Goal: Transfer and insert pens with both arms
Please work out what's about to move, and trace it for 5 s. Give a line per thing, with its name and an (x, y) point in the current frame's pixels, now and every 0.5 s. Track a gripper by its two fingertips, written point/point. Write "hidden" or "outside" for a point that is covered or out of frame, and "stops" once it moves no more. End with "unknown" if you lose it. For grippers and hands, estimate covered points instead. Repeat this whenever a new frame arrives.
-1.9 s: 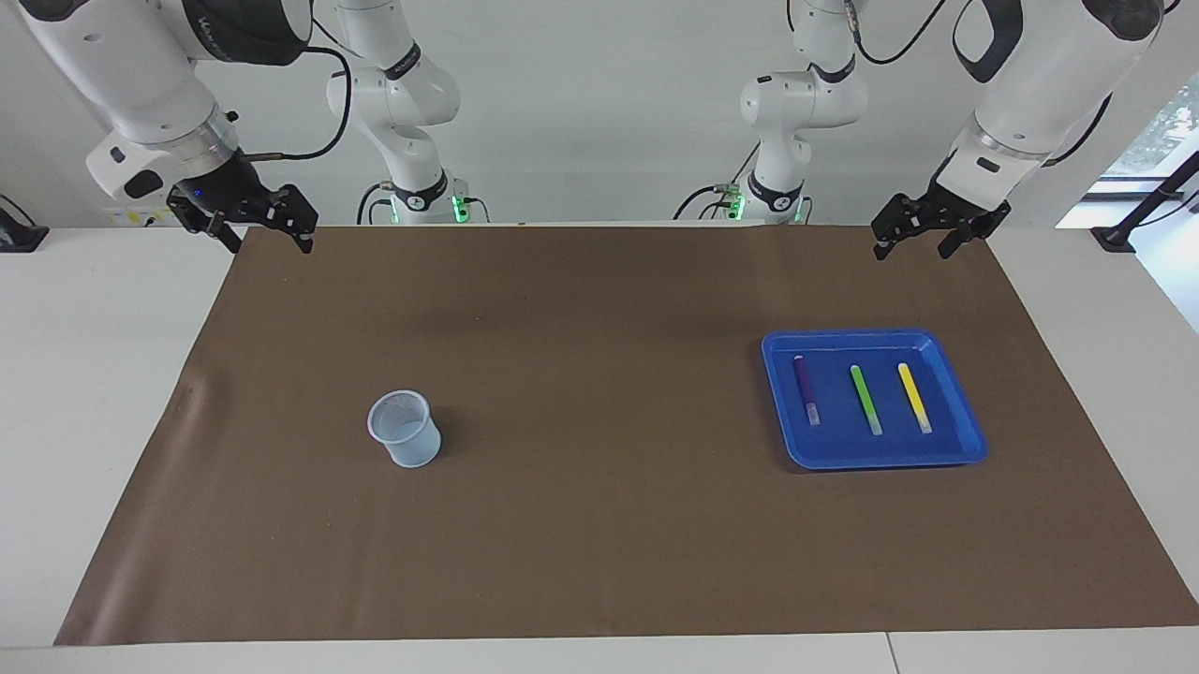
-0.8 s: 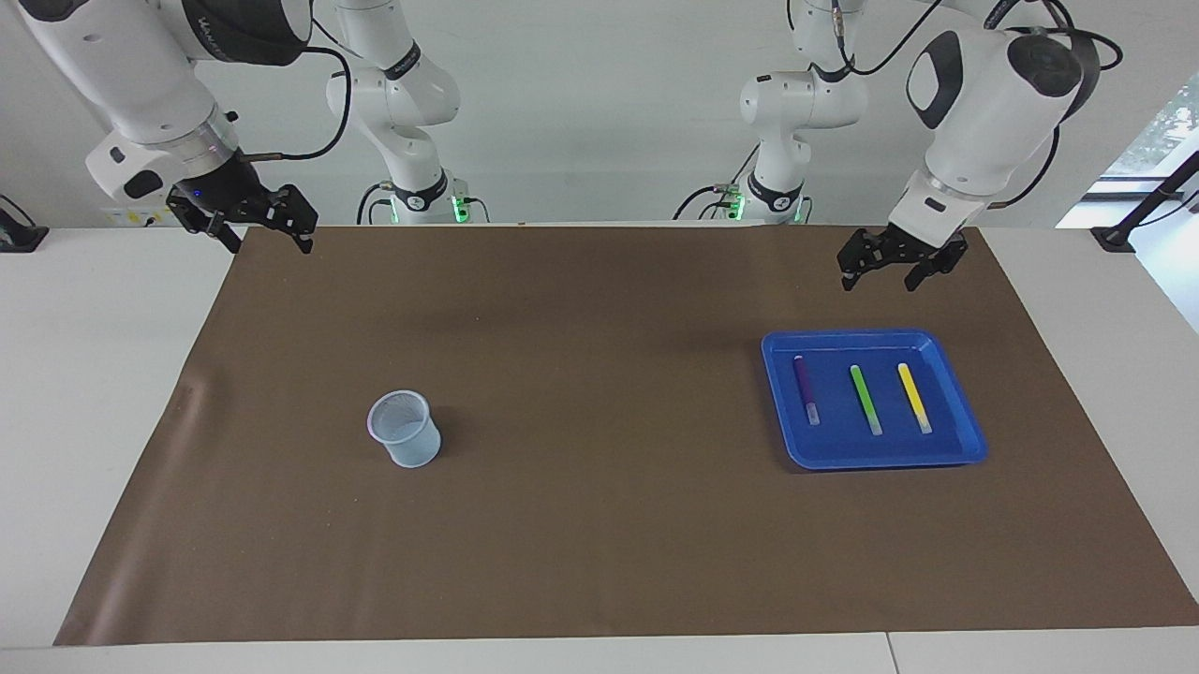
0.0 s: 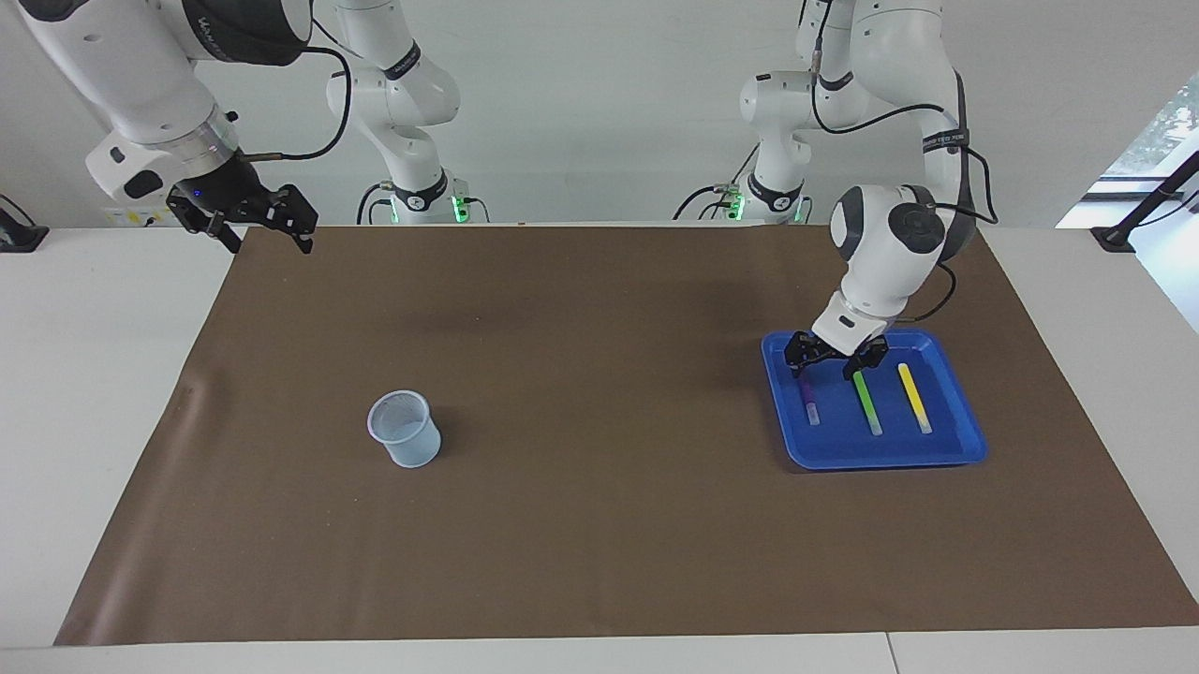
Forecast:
purple pen: (806, 389) (806, 389) (813, 391) (822, 383) (797, 371) (719, 360) (637, 350) (582, 335) (557, 323) stops
robot's left gripper: (796, 376)/(844, 377) (791, 397)/(835, 399) (809, 402)/(821, 403) (815, 400)/(824, 399) (799, 380)/(807, 377) (727, 376)/(731, 369) (642, 362)/(643, 355) (590, 348)/(590, 341) (565, 333)/(566, 326) stops
robot's right gripper: (239, 247)/(305, 248) (239, 247)/(305, 248) (244, 248)/(311, 248) (283, 250)/(347, 243) (353, 258)/(404, 242) (429, 257)/(461, 242) (476, 287)/(499, 278) (516, 302)/(539, 296) (528, 312)/(549, 308) stops

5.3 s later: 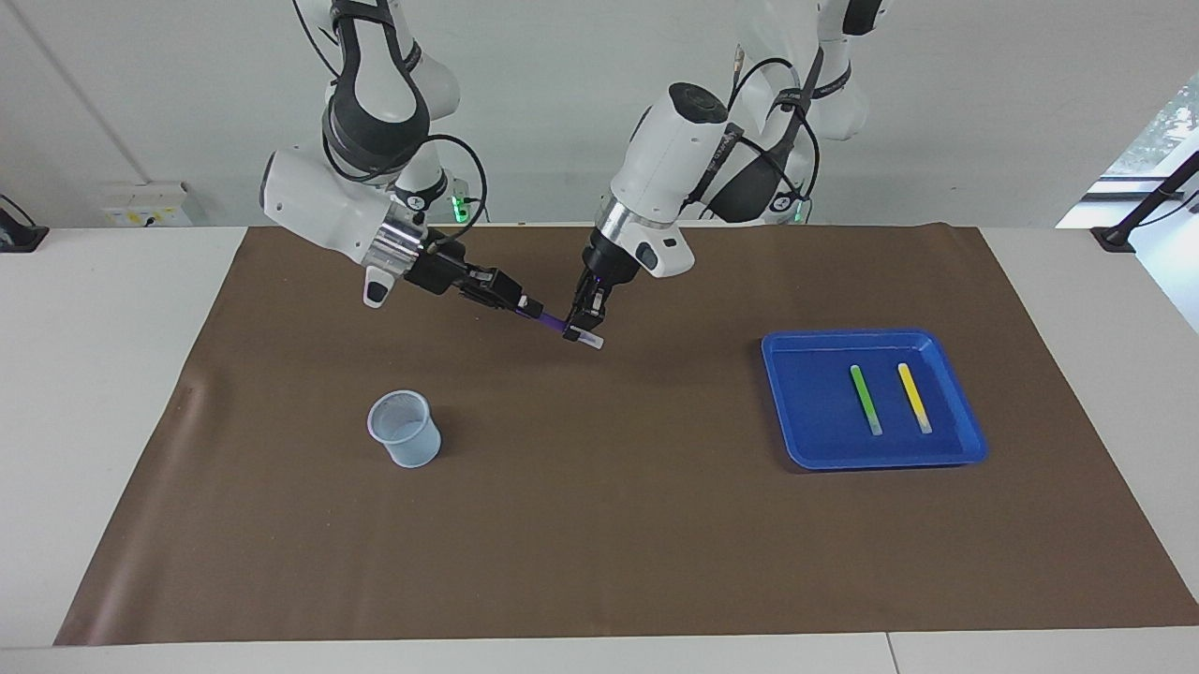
purple pen: (560, 326) (530, 327) (442, 340) (386, 377) (385, 399) (389, 412) (392, 417) stops
green pen: (866, 399) (866, 399) (866, 399) (866, 399) (866, 399) (866, 399) (865, 398) (864, 395) (847, 379) (770, 370) (682, 362)
robot's left gripper: (569, 338)/(570, 331) (574, 349)/(589, 324) (640, 376)/(676, 353) (739, 387)/(789, 384) (830, 386)/(883, 391) (847, 402)/(894, 405) (853, 408)/(881, 410) (861, 407)/(869, 407) (852, 388)/(860, 385) (771, 381)/(775, 376) (687, 373)/(689, 367)
robot's right gripper: (534, 313)/(539, 312) (522, 315)/(528, 314) (411, 328)/(424, 325) (362, 367)/(376, 364) (364, 392)/(378, 389) (371, 401)/(384, 398) (379, 405)/(392, 402) (367, 407)/(404, 397) (398, 384)/(441, 369) (469, 365)/(510, 350) (529, 347)/(561, 335)

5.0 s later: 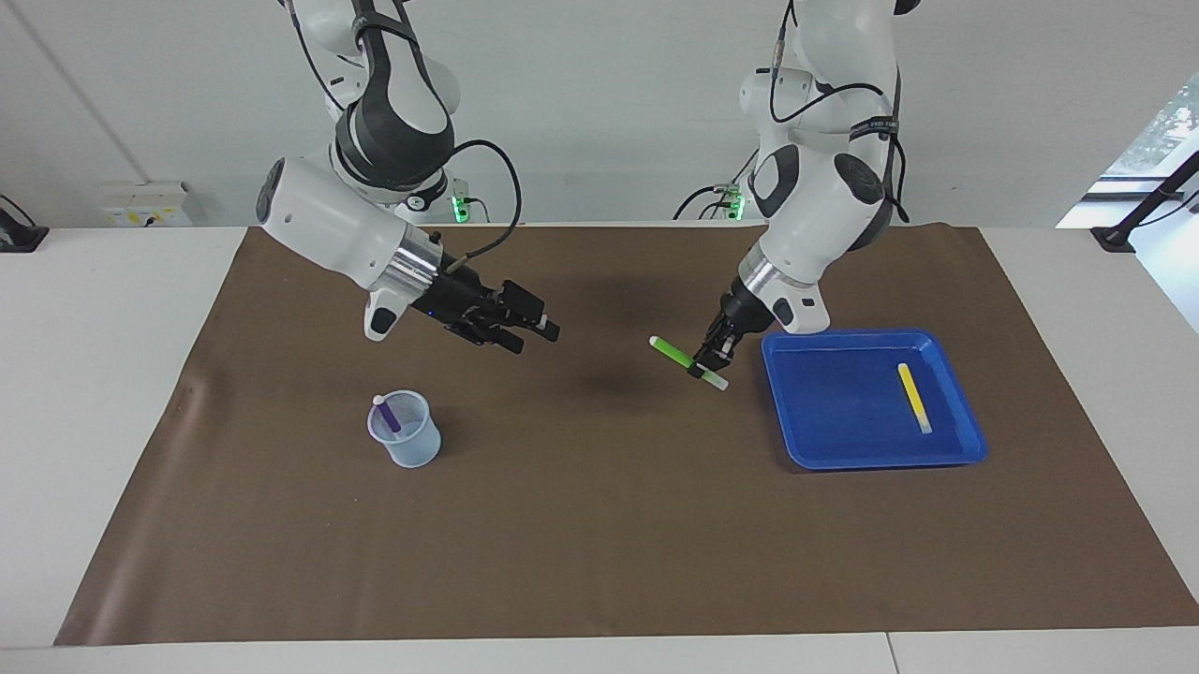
green pen: (688, 363) (642, 357) (613, 356) (607, 356) (607, 356) (605, 356) (565, 358) (433, 367) (386, 394) (395, 411) (408, 412)
robot's left gripper: (694, 375)/(696, 368) (638, 370)/(638, 364) (619, 366)/(619, 360) (614, 367)/(613, 360) (615, 368)/(614, 361) (614, 368)/(613, 360) (616, 375)/(634, 349) (703, 400)/(729, 378) (819, 403)/(861, 393) (889, 395)/(938, 394) (882, 400)/(929, 401)
robot's right gripper: (523, 347)/(556, 335) (565, 338)/(592, 329) (571, 335)/(594, 328) (573, 336)/(592, 330) (574, 339)/(580, 337) (574, 339)/(581, 337) (539, 342)/(546, 339) (405, 349)/(416, 346) (364, 376)/(376, 372) (377, 398)/(388, 393) (394, 398)/(404, 393)

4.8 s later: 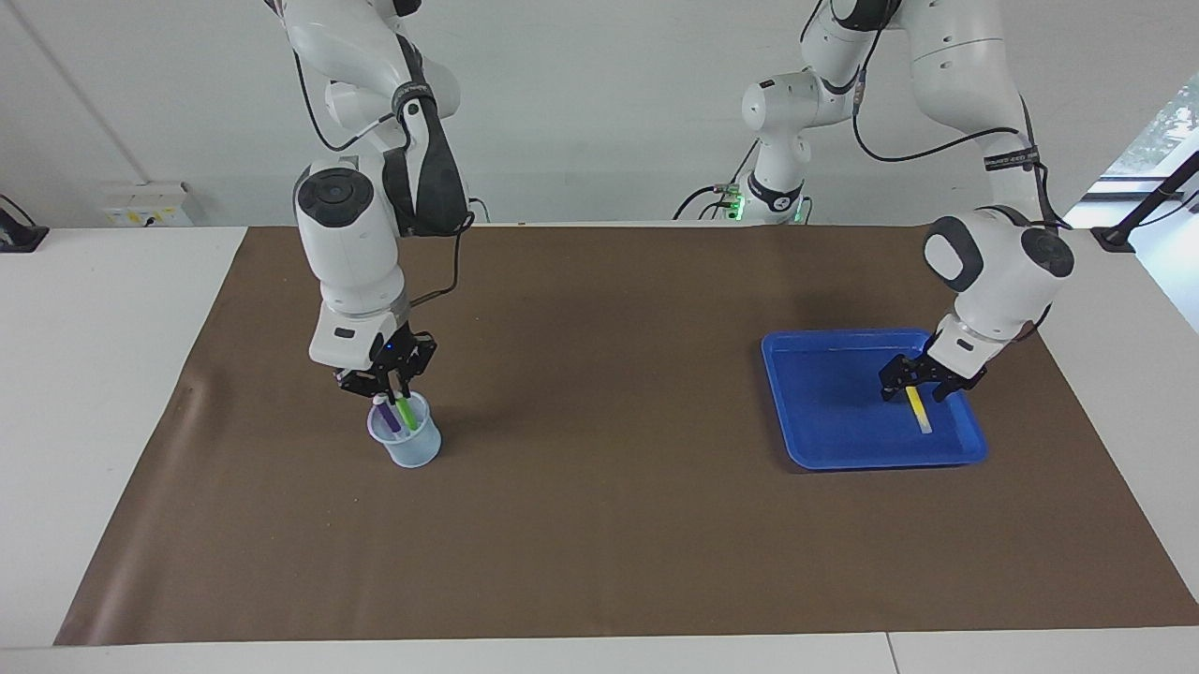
yellow pen: (914, 397) (914, 397) (910, 396) (872, 389) (797, 376) (722, 364) (647, 358) (608, 361) (598, 361) (596, 363) (573, 360)
robot's left gripper: (888, 398)/(936, 399) (886, 400)/(931, 400) (906, 402)/(917, 402) (889, 391)/(897, 391) (823, 379)/(829, 375) (723, 372)/(727, 366) (647, 366)/(649, 360) (607, 369)/(608, 363) (599, 370)/(599, 364) (598, 372)/(597, 365) (611, 384)/(619, 366)
robot's right gripper: (392, 400)/(403, 394) (396, 398)/(406, 393) (397, 399)/(407, 394) (385, 404)/(419, 387) (413, 375)/(451, 355) (495, 343)/(531, 329) (538, 358)/(565, 350) (561, 349)/(580, 344) (567, 346)/(579, 343) (571, 344)/(578, 342) (552, 342)/(560, 340)

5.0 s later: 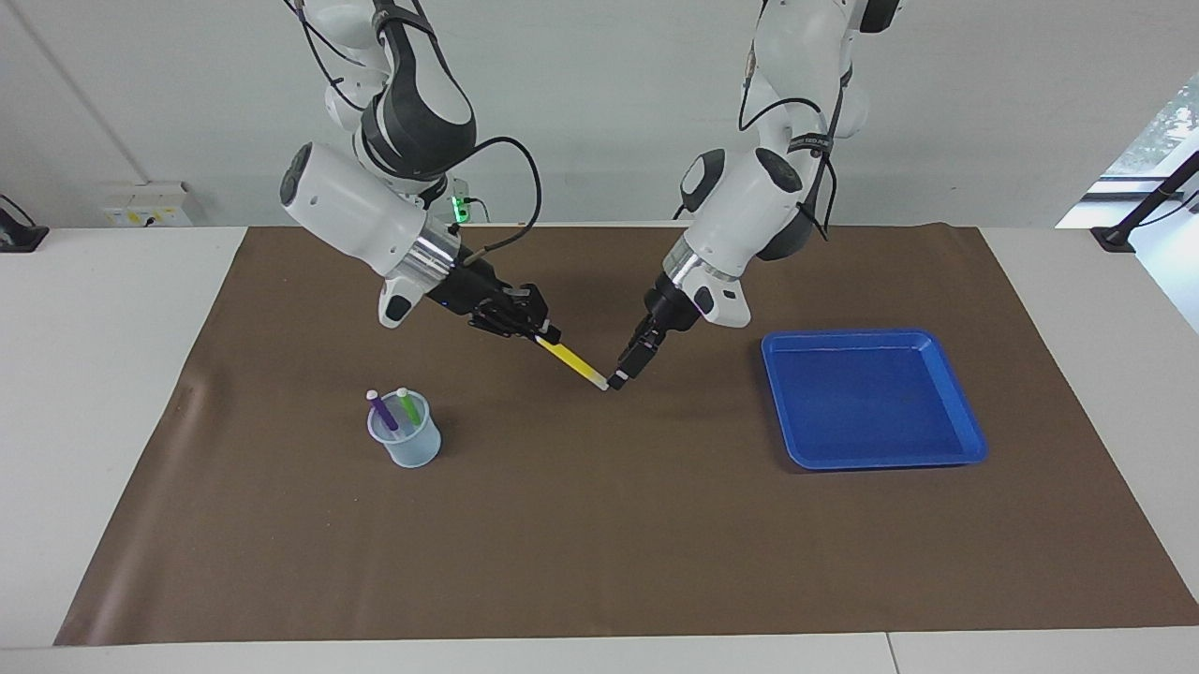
yellow pen: (571, 359) (446, 375) (401, 392) (396, 397) (392, 401) (390, 406) (392, 412) (395, 419) (397, 421) (398, 424) (401, 431)
robot's left gripper: (614, 385)/(623, 366) (688, 401)/(719, 381) (790, 399)/(834, 388) (845, 370)/(894, 366) (874, 317)/(931, 315) (887, 273)/(947, 272) (889, 263)/(947, 261) (886, 261)/(945, 260) (891, 250)/(953, 248) (903, 249)/(964, 248) (905, 249)/(966, 248)
robot's right gripper: (546, 342)/(554, 339) (425, 356)/(438, 353) (382, 378)/(396, 375) (384, 392)/(397, 389) (384, 388)/(397, 385) (373, 395)/(385, 391) (383, 404)/(395, 401) (384, 414)/(396, 410) (388, 416)/(400, 413) (381, 419)/(410, 410) (368, 422)/(422, 405)

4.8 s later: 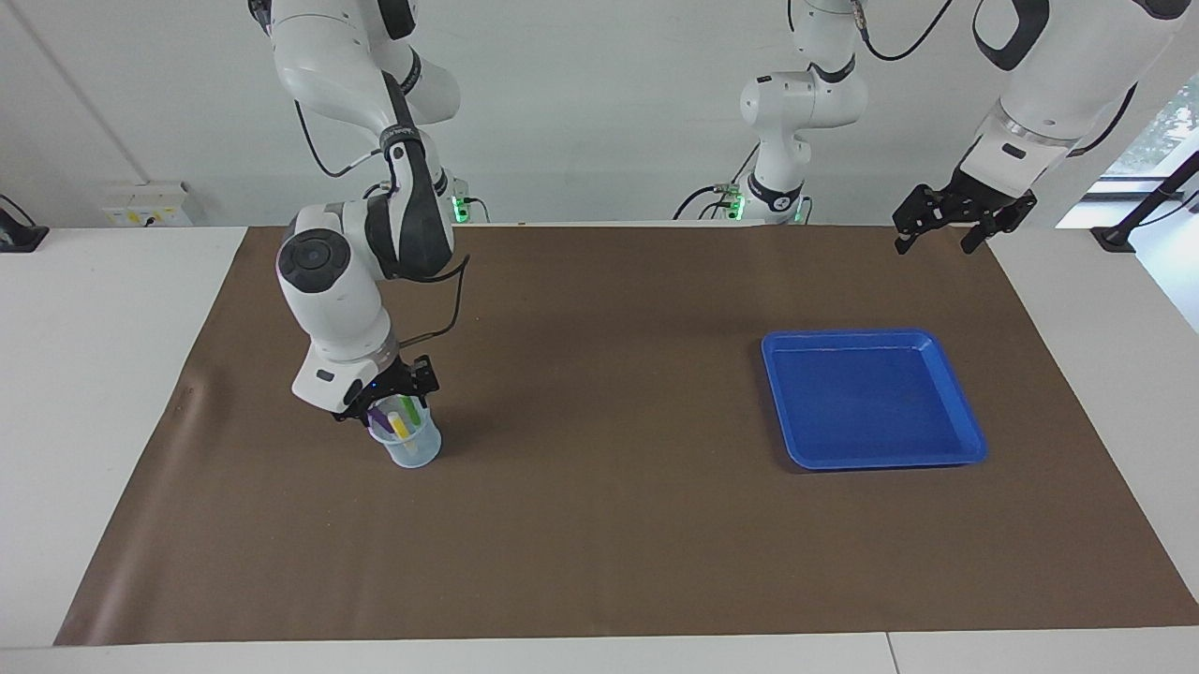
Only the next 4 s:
robot's right gripper: (368, 421)/(421, 405) (369, 412)/(429, 392) (344, 370)/(410, 350) (297, 301)/(369, 285) (248, 293)/(319, 282) (260, 267)/(332, 257) (254, 268)/(325, 259) (255, 267)/(325, 259) (249, 259)/(319, 252)

